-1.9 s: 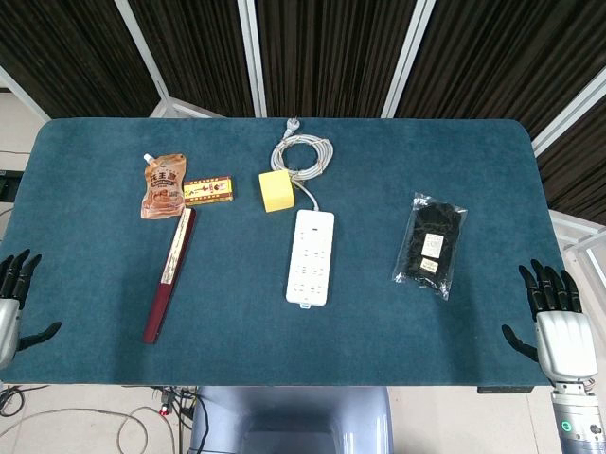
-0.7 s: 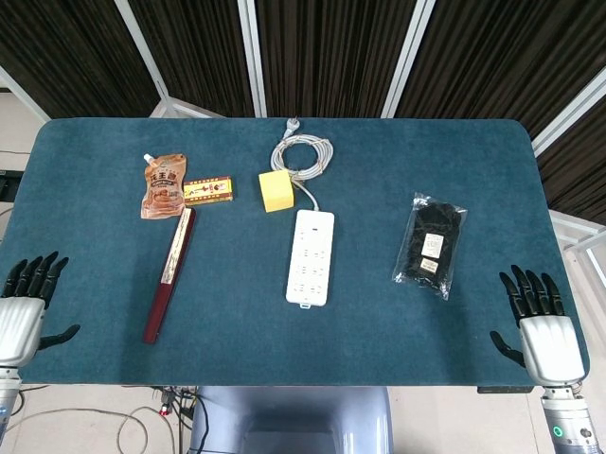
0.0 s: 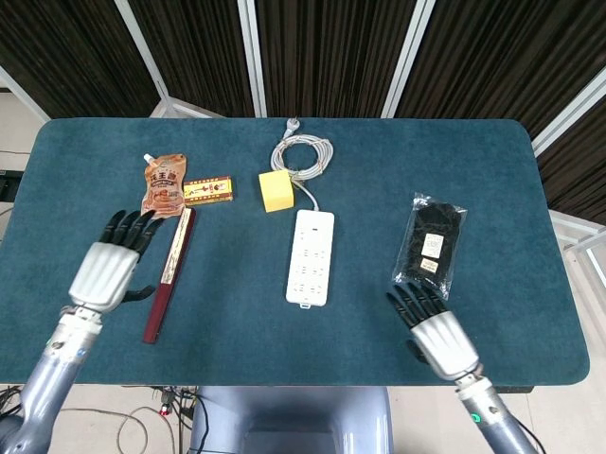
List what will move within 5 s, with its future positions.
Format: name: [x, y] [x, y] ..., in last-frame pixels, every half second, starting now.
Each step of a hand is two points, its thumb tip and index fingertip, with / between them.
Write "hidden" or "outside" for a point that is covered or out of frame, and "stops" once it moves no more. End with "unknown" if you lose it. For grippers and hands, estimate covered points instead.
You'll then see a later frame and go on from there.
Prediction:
left robot hand: [154, 288]/[163, 219] [209, 261]/[225, 192] [231, 247]/[250, 180] [243, 247]/[265, 183] [253, 249]/[276, 185] [249, 249]/[273, 185] [259, 248]/[284, 186] [280, 250]/[305, 201] [290, 242]/[306, 209] [298, 240]/[313, 213] [305, 237]/[321, 219]
right robot hand: [409, 342]/[387, 293] [346, 340]/[321, 300] [319, 333]/[294, 292] [317, 329]/[293, 292] [314, 327]/[291, 293] [309, 324]/[285, 291] [310, 324]/[286, 292] [313, 328]/[288, 295] [316, 328]/[290, 295] [318, 329]/[292, 294] [322, 330]/[295, 294]

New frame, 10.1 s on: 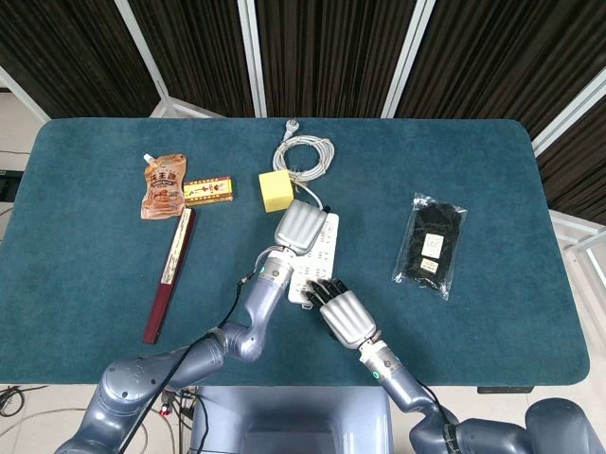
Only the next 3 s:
small white charger: hidden hidden [300, 213] [277, 234] [262, 252] [257, 263] [259, 263]
left robot hand: [312, 227]/[328, 209] [307, 219]/[324, 201] [293, 220]/[304, 202] [269, 240]/[281, 217] [250, 257]/[262, 228] [234, 268]/[244, 222] [223, 268]/[233, 211]
right robot hand: [329, 328]/[306, 293] [329, 330]/[306, 296] [321, 315]/[297, 273] [343, 303]/[322, 261] [355, 301]/[336, 258] [371, 298]/[353, 254] [393, 288]/[376, 243]

